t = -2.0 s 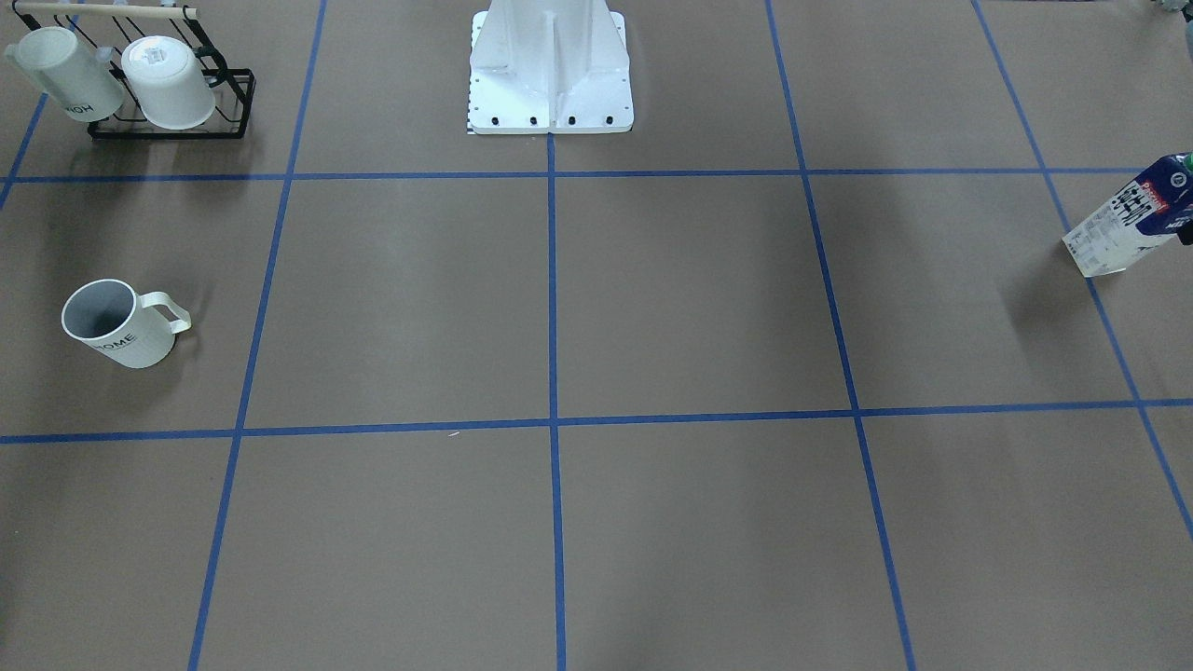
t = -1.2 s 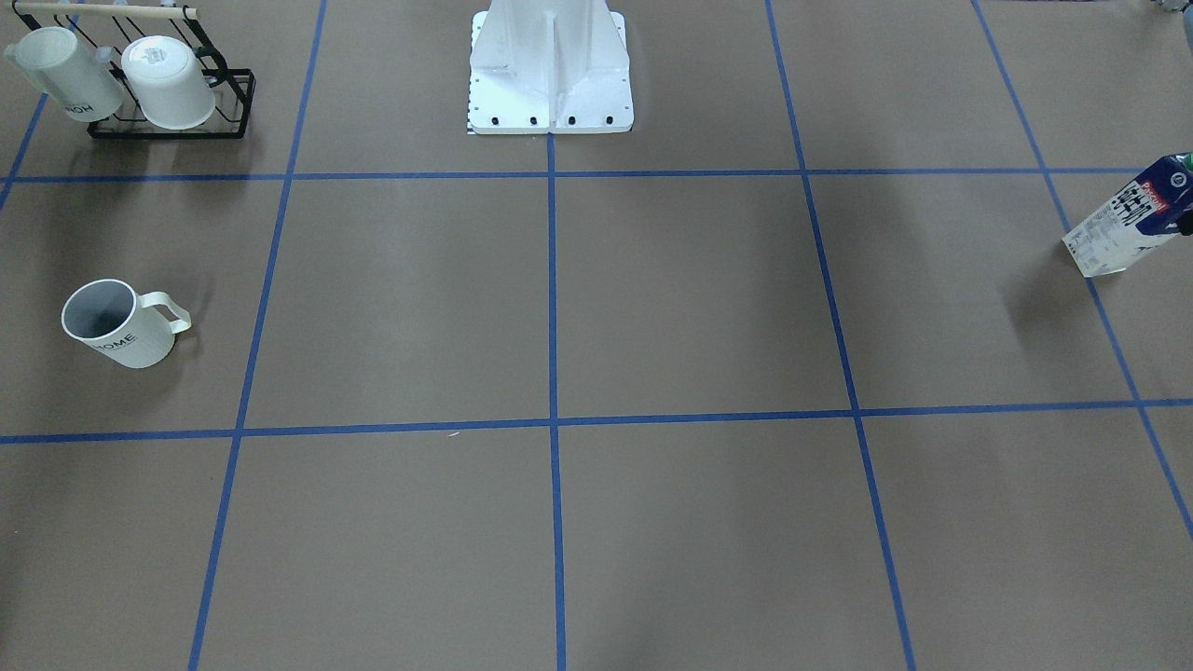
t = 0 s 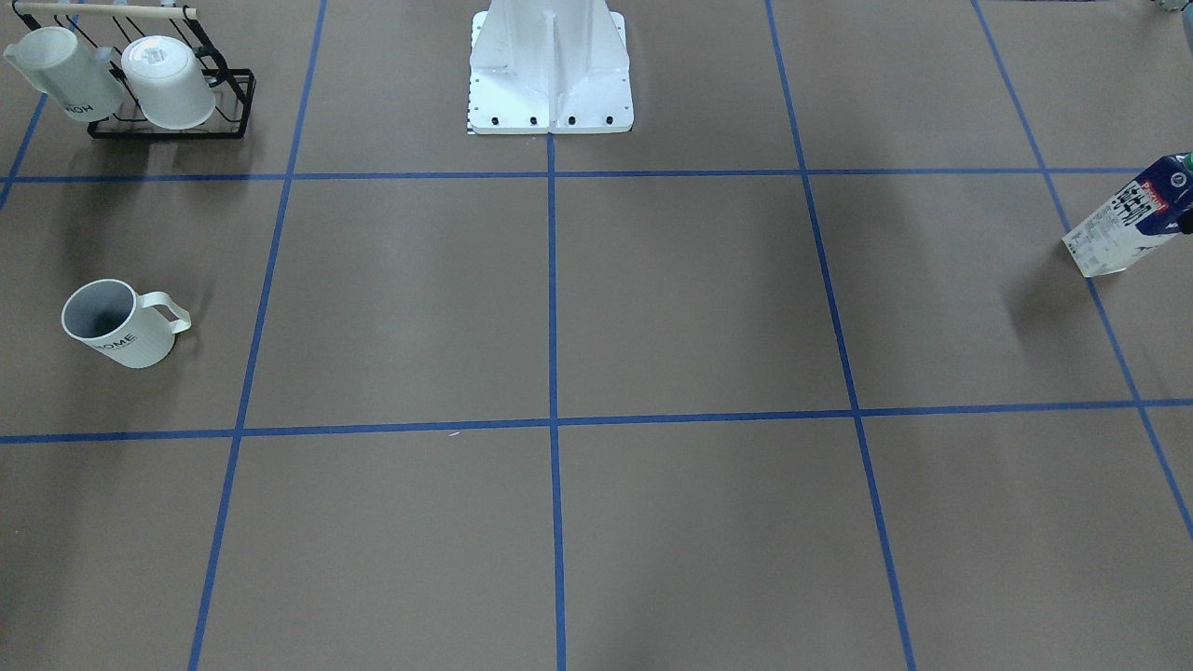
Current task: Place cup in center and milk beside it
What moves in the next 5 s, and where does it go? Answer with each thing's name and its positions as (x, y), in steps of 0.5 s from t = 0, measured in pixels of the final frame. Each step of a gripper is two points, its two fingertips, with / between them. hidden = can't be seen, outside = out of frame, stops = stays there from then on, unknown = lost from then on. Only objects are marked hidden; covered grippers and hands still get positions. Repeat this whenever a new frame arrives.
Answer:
white mug with lettering: (121, 322) (121, 322) (121, 322) (121, 322) (224, 325) (349, 327) (473, 330) (504, 356) (531, 383) (555, 408) (555, 409)
robot's left gripper: outside/(1185, 229) outside/(1185, 228) outside/(1185, 228) outside/(1185, 229) outside/(1185, 229) outside/(1185, 228) outside/(1186, 225) outside/(1184, 219) outside/(1184, 217) outside/(1185, 215) outside/(1183, 199)
robot's right gripper: outside (50, 310)/outside (82, 324)/(7, 333) (99, 325)/(42, 332) (87, 324)/(84, 324) (209, 314)/(206, 315) (427, 334)/(424, 335) (531, 356)/(528, 357) (535, 396)/(532, 397) (533, 417)/(530, 419) (546, 415)/(514, 432)

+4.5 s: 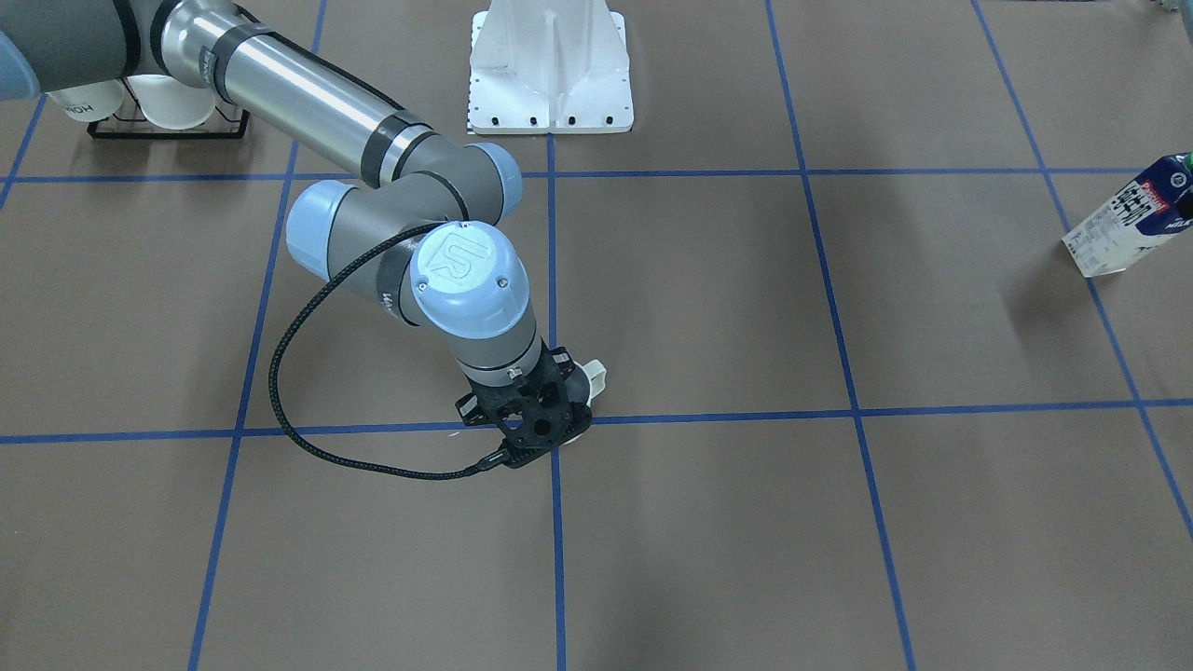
blue and white milk carton: (1135, 216) (1135, 216) (1135, 216) (1135, 216) (1135, 216) (1135, 216) (1135, 216) (1135, 216) (1135, 216) (1067, 266) (993, 319)
robot's left gripper: outside/(1185, 215) outside/(1184, 200) outside/(1178, 172) outside/(1179, 172) outside/(1180, 177) outside/(1182, 187) outside/(1184, 200) outside/(1178, 202) outside/(1173, 204) outside/(1173, 207) (1183, 276)/(1144, 273)
robot's right gripper: (533, 417)/(530, 419) (546, 415)/(516, 431) (514, 411)/(440, 448) (477, 403)/(403, 439) (467, 402)/(394, 437) (462, 399)/(389, 434) (456, 396)/(383, 431) (450, 397)/(378, 432) (449, 397)/(378, 431) (435, 394)/(362, 429) (294, 364)/(214, 393)

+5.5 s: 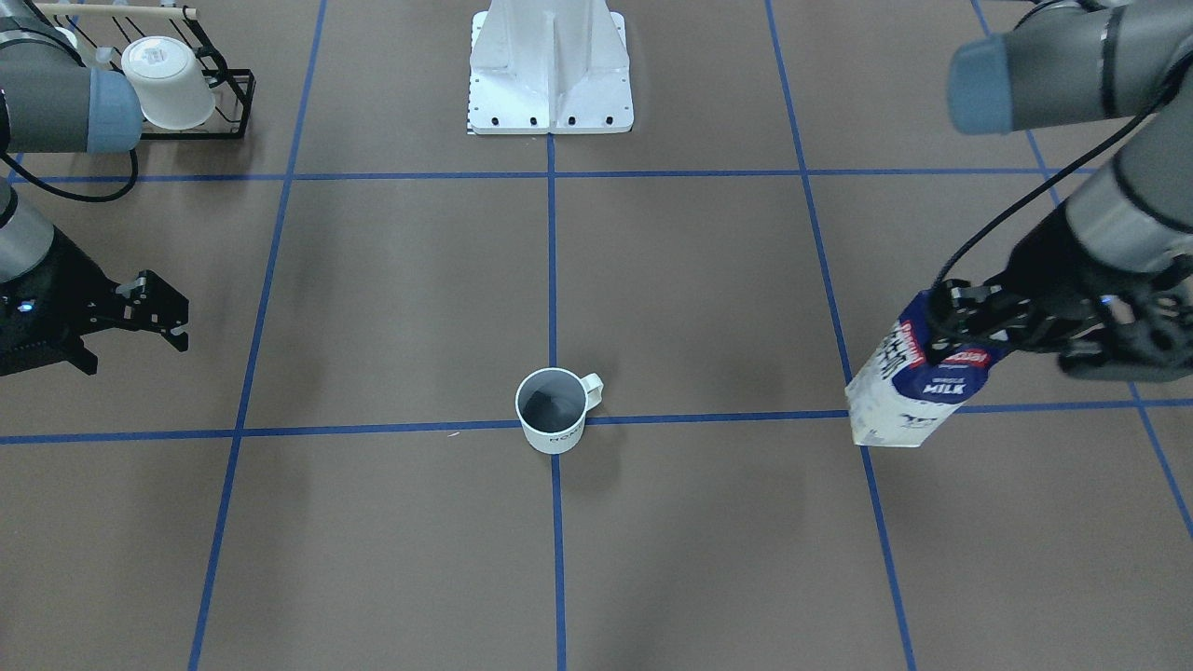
blue and white milk carton: (923, 369) (796, 404) (670, 439) (631, 450) stops
robot's left gripper: (974, 360)/(925, 358) (763, 439)/(713, 436) (681, 448)/(633, 446) (659, 440)/(610, 440) (676, 432)/(591, 433) (821, 356)/(734, 353) (1088, 303)/(996, 289) outside/(1121, 249) outside/(1126, 244) stops
robot's right gripper: (184, 348)/(99, 370) (147, 327)/(61, 346) (131, 317)/(46, 333) (131, 316)/(46, 333) (131, 318)/(46, 334) (69, 332)/outside outside outside outside outside outside

